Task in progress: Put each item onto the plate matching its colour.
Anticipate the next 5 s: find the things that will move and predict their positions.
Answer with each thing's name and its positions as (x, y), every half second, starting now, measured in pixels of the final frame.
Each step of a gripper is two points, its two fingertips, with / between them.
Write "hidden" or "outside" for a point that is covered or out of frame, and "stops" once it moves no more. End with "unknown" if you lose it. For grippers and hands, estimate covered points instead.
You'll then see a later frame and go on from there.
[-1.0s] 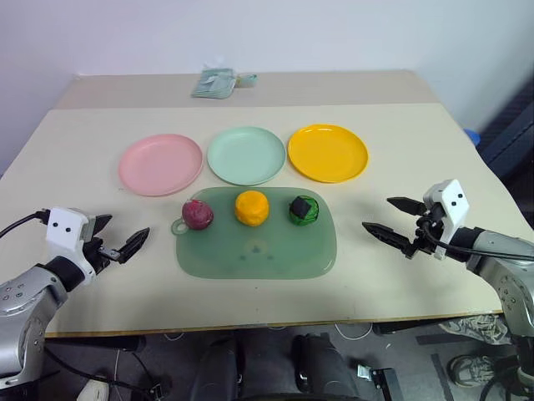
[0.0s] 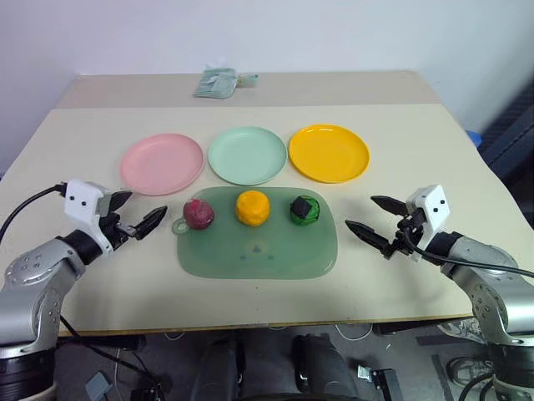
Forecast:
dark red onion: (199, 214) (199, 211) (203, 208) (205, 210) (169, 166) (165, 163) hidden (164, 164) stops
yellow-orange fruit: (252, 208) (252, 208) (252, 208) (252, 208) (252, 208) (252, 208) (252, 208) (252, 208) (252, 206) (253, 197) (326, 154)
left gripper: (133, 192)/(167, 206) (173, 195)/(200, 219) (198, 192)/(223, 216) (200, 197)/(219, 212) (156, 158)/(185, 165) (158, 153)/(194, 162) (187, 152)/(217, 172) (167, 205)/(190, 233) (178, 222)/(199, 254) (183, 220)/(203, 251) (217, 221)/(237, 255)
right gripper: (370, 197)/(345, 221) (315, 210)/(292, 243) (290, 215)/(269, 249) (289, 211)/(266, 246) (285, 197)/(261, 233) (284, 191)/(260, 226) (285, 190)/(261, 224) (258, 183)/(234, 212) (258, 195)/(238, 217) (262, 185)/(244, 204) (328, 140)/(313, 156)

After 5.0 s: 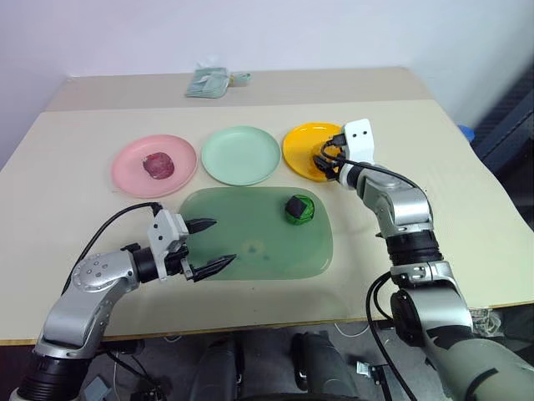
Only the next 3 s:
green ball with black patch: (304, 210) (304, 210) (304, 209) (305, 207) (267, 167) (252, 157) (255, 165)
left gripper: (217, 221)/(237, 255) (214, 223)/(234, 256) (213, 223)/(233, 256) (213, 222)/(233, 255) (184, 207)/(209, 235) (168, 205)/(196, 230) (167, 206)/(195, 231)
right gripper: (328, 140)/(313, 156) (327, 134)/(298, 156) (307, 175)/(292, 199) (302, 191)/(296, 206) (261, 155)/(256, 169) (262, 140)/(248, 157) (290, 140)/(262, 163)

